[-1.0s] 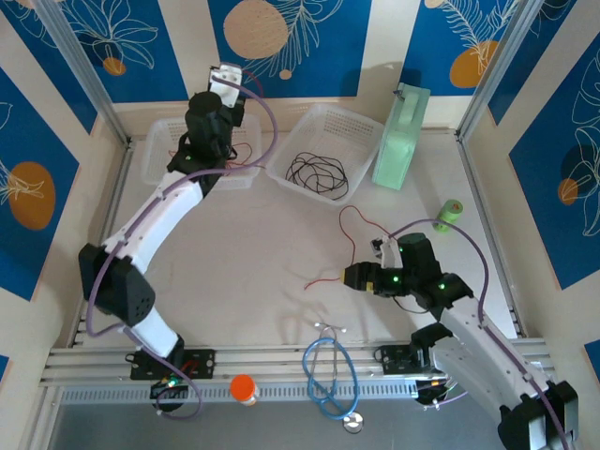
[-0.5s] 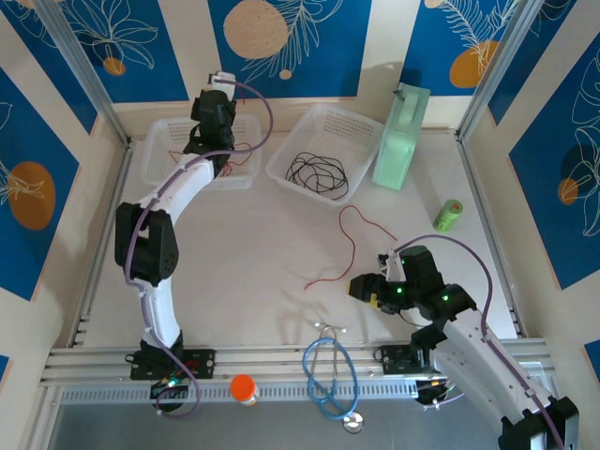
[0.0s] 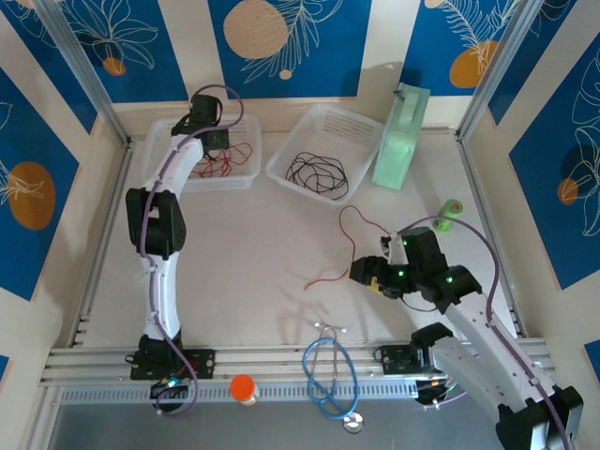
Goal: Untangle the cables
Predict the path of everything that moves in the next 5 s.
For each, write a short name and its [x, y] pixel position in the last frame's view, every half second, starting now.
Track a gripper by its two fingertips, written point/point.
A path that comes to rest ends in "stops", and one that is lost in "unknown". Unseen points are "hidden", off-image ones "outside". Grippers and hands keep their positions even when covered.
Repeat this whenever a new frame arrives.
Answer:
red cable: [351, 244] [351, 244] [351, 244] [351, 244] [351, 244] [352, 246] [348, 239] [337, 196] [251, 117] [224, 114] [215, 143]
robot's left gripper: [188, 141]/[219, 140] [200, 134]/[234, 134] [274, 243]/[300, 260] [333, 231]/[358, 241] [332, 222]/[351, 225] [343, 221]/[344, 221] [348, 209]/[348, 209] [336, 163]/[337, 163] [235, 85]/[235, 85] [206, 70]/[206, 70] [195, 128]/[195, 128]
robot's right gripper: [350, 274]/[367, 282] [370, 240]/[386, 249] [392, 222]/[405, 232] [402, 217]/[413, 226] [396, 221]/[407, 230] [397, 222]/[407, 230] [397, 224]/[407, 232] [391, 227]/[402, 234] [365, 248]/[377, 251] [361, 263]/[374, 267] [358, 265]/[372, 269]

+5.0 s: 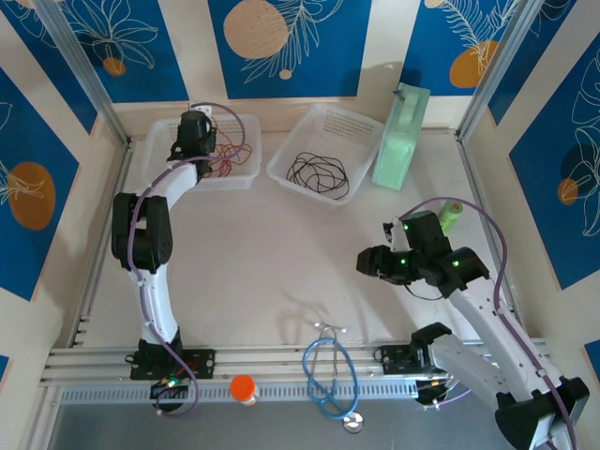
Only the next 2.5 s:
robot's left gripper: [195, 127]/[195, 127] [175, 154]/[206, 152] [160, 165]/[196, 160] [162, 233]/[196, 229] [172, 213]/[205, 212] [177, 213]/[209, 214]
robot's right gripper: [358, 265]/[372, 269] [357, 263]/[371, 266] [380, 218]/[398, 224] [381, 230]/[403, 228] [378, 210]/[407, 208] [378, 207]/[408, 205]

